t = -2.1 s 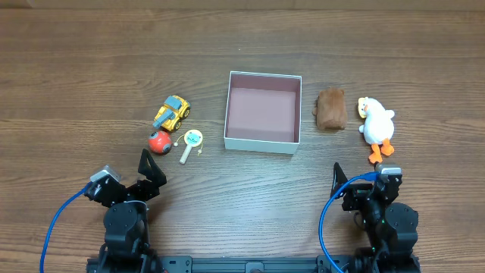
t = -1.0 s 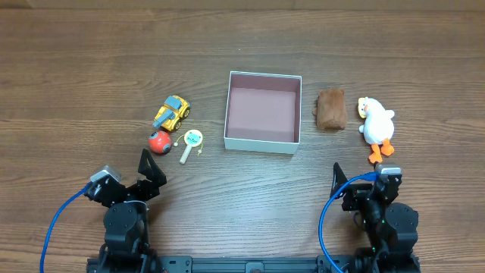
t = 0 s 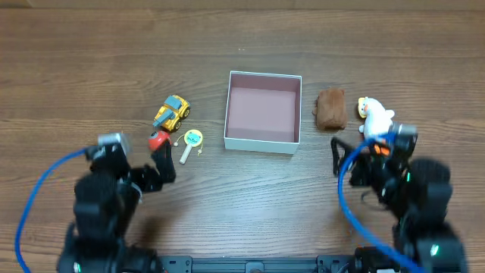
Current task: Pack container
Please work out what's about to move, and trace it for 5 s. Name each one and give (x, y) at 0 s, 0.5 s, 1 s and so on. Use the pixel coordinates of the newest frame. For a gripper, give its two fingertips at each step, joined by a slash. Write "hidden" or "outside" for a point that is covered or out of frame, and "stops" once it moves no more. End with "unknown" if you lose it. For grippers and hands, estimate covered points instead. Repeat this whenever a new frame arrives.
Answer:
brown plush animal: (330, 109) (330, 109) (330, 109) (326, 104) (303, 76) (263, 88) (245, 109) stops
white plush duck: (377, 127) (377, 127) (377, 127) (377, 127) (377, 127) hidden (377, 127) hidden (377, 127) (373, 128) (338, 115)
robot's left gripper: (126, 148)/(166, 142) (136, 128)/(175, 122) (144, 142)/(181, 137) (147, 148)/(183, 142) stops
robot's right gripper: (333, 139)/(368, 141) (324, 97)/(360, 104) (319, 105)/(349, 111) (329, 113)/(338, 115) (310, 75)/(318, 76) (249, 100)/(255, 101) (233, 106)/(259, 108) (272, 76)/(308, 80) (375, 105)/(410, 120) (366, 129)/(380, 135) (345, 104)/(346, 105)

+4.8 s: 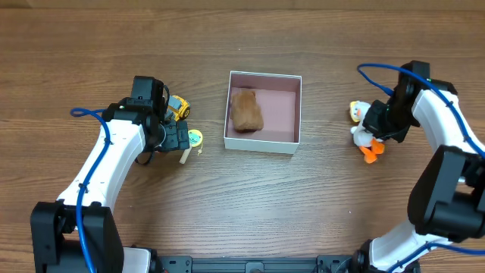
white plush duck: (367, 130) (294, 92) (283, 102) (281, 115) stops
yellow toy truck: (172, 113) (172, 113) (172, 113) (172, 113) (172, 113) (172, 113) (172, 113) (172, 114) (171, 108) (185, 78) (235, 80)
robot's left gripper: (147, 147)/(183, 142) (147, 147)/(183, 142) (147, 147)/(183, 142) (140, 149)/(177, 150) (165, 133)/(199, 130) (149, 86)/(187, 91) (153, 102)/(183, 111) (162, 115)/(179, 122) (157, 107)/(175, 113) (172, 72)/(191, 81) (225, 78)/(241, 93)
robot's right gripper: (365, 133)/(366, 133) (295, 90)/(297, 91) (276, 116)/(285, 117) (271, 102)/(300, 102) (363, 84)/(402, 98) (367, 96)/(406, 113) (363, 100)/(398, 115) stops

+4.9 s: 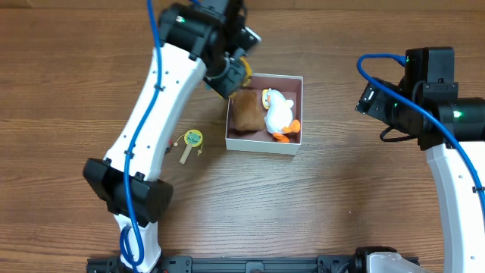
yellow toy truck: (230, 77) (256, 89) (261, 114) (263, 119) (264, 125) (267, 127) (266, 127) (261, 130) (260, 131) (258, 132) (250, 137)
robot's left gripper: (217, 75)/(234, 89) (242, 82)/(255, 100) (251, 101)/(256, 120) (253, 121)/(258, 137) (257, 115)/(265, 131) (259, 116)/(268, 131) (262, 111)/(270, 126) (252, 112)/(268, 139) (248, 114)/(267, 140) (262, 127)/(262, 128) (264, 133)/(265, 134)

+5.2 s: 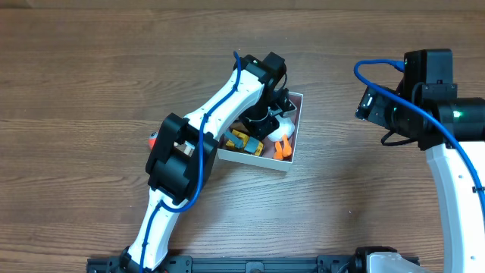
brown plush animal: (246, 115) (246, 115) hidden hidden (252, 107) stops
yellow toy truck: (244, 142) (244, 142) (244, 142) (247, 141) (255, 139) stops
robot's left gripper: (262, 138)/(263, 139) (262, 103)/(281, 125) (251, 121)/(251, 121) (233, 136)/(234, 136) (233, 143)/(234, 144) (225, 117)/(251, 128) (165, 112)/(201, 122) (172, 153)/(195, 158) (169, 157)/(189, 161) (167, 161)/(185, 162) (138, 136)/(168, 136)

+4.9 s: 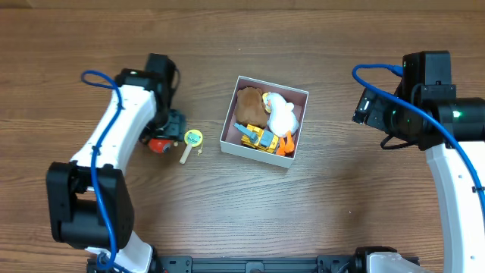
red toy ball: (159, 142) (167, 142) (161, 138) (155, 134) (212, 123) (263, 126) (282, 143) (283, 147) stops
robot's left gripper: (144, 137)/(174, 138) (152, 137)/(176, 137) (160, 144)/(171, 144) (155, 127)/(161, 127) (202, 82)/(209, 84) (269, 120)/(279, 128) (271, 126)/(280, 134) (273, 130)/(273, 130) (207, 125)/(216, 130) (189, 146)/(201, 150) (181, 154)/(194, 158)
robot's right gripper: (359, 110)/(398, 124) (359, 110)/(398, 124) (359, 111)/(397, 125) (359, 113)/(398, 126) (359, 114)/(398, 127) (359, 119)/(398, 132) stops

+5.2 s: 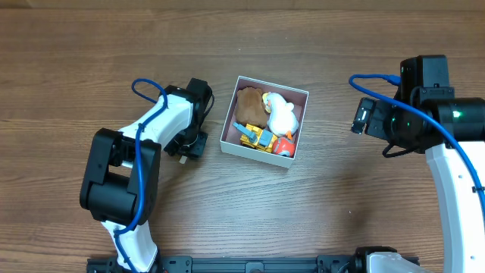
small yellow rattle drum: (190, 144) (196, 123) (232, 92) (282, 100) (297, 121) stops
robot's left gripper: (178, 154)/(191, 158) (185, 160)/(186, 161) (229, 90)/(233, 92) (278, 120)/(286, 122) (245, 104)/(261, 106) (121, 107)/(176, 107) (98, 124)/(156, 119) stops
robot's right gripper: (357, 122)/(400, 135) (357, 123)/(400, 135) (357, 123)/(400, 135) (357, 123)/(400, 135) (357, 123)/(399, 136) (363, 116)/(409, 120) (376, 170)/(426, 168) (382, 174)/(433, 176) (396, 143)/(450, 147) (359, 149)/(401, 152) (348, 151)/(387, 153)

